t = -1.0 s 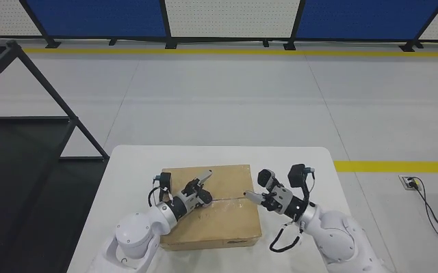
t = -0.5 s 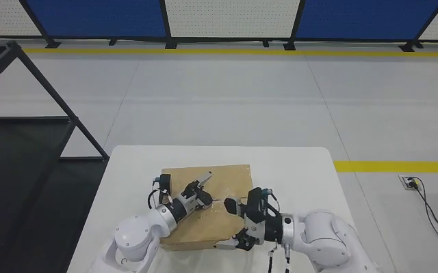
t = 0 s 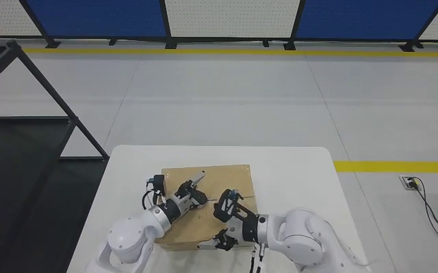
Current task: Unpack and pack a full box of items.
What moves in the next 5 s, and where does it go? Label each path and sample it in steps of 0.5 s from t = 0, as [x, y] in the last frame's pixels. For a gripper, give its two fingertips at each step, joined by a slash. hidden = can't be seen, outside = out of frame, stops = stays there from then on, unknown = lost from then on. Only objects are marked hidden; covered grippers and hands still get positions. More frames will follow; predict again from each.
robot's left gripper: [202, 198]/[202, 171] [202, 200]/[203, 172] [203, 200]/[203, 173] [195, 194]/[191, 166] [175, 197]/[165, 170] [164, 197]/[148, 172] [165, 197]/[149, 173] [169, 198]/[155, 173] [172, 196]/[159, 171] [172, 195]/[160, 170] [164, 193]/[149, 167]
robot's right gripper: [199, 249]/[217, 206] [203, 230]/[230, 196] [219, 202]/[254, 183] [230, 188]/[247, 179] [219, 193]/[220, 193] [215, 197]/[216, 197] [227, 198]/[227, 198] [250, 192]/[250, 192] [261, 194]/[261, 194] [262, 200]/[262, 200] [248, 191]/[249, 191]

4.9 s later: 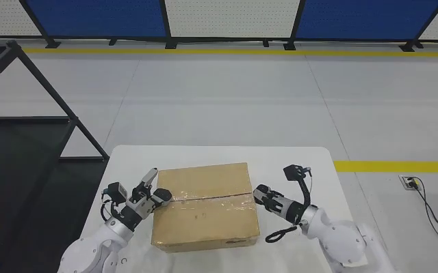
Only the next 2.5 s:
robot's left gripper: [167, 193]/[154, 168] [158, 194]/[141, 170] [159, 195]/[142, 171] [159, 195]/[141, 171] [144, 183]/[117, 160] [144, 183]/[117, 160]
robot's right gripper: [253, 191]/[253, 191] [251, 183]/[251, 183] [225, 190]/[226, 190] [228, 177]/[228, 177] [244, 167]/[257, 168] [244, 169]/[263, 170]

